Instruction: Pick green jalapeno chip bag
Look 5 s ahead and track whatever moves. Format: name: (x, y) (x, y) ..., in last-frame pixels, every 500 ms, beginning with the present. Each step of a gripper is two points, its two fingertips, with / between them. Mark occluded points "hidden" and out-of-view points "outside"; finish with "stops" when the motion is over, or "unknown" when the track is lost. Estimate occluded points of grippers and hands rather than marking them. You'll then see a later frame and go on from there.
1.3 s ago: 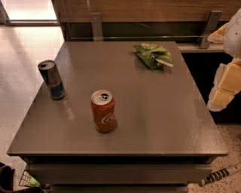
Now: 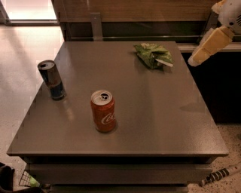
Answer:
green jalapeno chip bag: (154, 56) (154, 56) (154, 56) (154, 56) (154, 56) (154, 56) (152, 56) (150, 55) (149, 55) stops
robot gripper with yellow fingers: (192, 63)/(213, 9) (175, 44)/(206, 8) (165, 35)/(201, 9) (156, 35)/(193, 12) (145, 44)/(181, 23) (143, 52)/(176, 32) (143, 57)/(169, 40) (144, 60)/(162, 47) (146, 60)/(153, 54) (146, 60)/(152, 54) (146, 60)/(151, 55)

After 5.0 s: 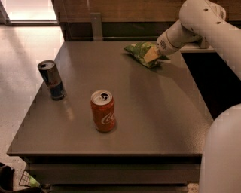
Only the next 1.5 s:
green jalapeno chip bag: (148, 54) (148, 54) (151, 47) (154, 41)
robot gripper with yellow fingers: (146, 60)/(151, 55) (146, 60)/(151, 55) (149, 53)/(154, 48) (152, 46)/(157, 41)

